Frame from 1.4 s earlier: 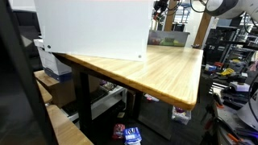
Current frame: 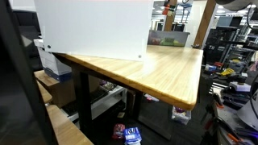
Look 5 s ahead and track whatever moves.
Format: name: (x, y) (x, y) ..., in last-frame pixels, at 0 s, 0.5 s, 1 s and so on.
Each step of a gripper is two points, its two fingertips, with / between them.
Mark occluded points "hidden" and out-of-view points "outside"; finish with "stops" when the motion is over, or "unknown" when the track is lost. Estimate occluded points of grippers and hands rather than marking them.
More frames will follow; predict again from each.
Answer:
orange and green food can: (169, 10) (167, 16) (165, 24) (164, 26) (166, 26) (167, 27) (166, 30) (164, 33) (163, 38) (162, 41) (160, 42)
gripper: (165, 10)/(165, 6) (162, 17)/(163, 13) (160, 24)/(161, 21) (159, 25)/(161, 23) (160, 26)/(162, 23) (162, 27)/(165, 24) (161, 31)/(164, 28) (159, 33)/(162, 31) stops

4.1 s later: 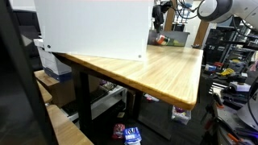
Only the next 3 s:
gripper: (159, 33)/(162, 31) (158, 33)/(162, 29) (158, 31)/(162, 28) (158, 22)/(162, 19) (160, 11)/(164, 9) (162, 5)/(164, 3) (162, 4)/(163, 2)

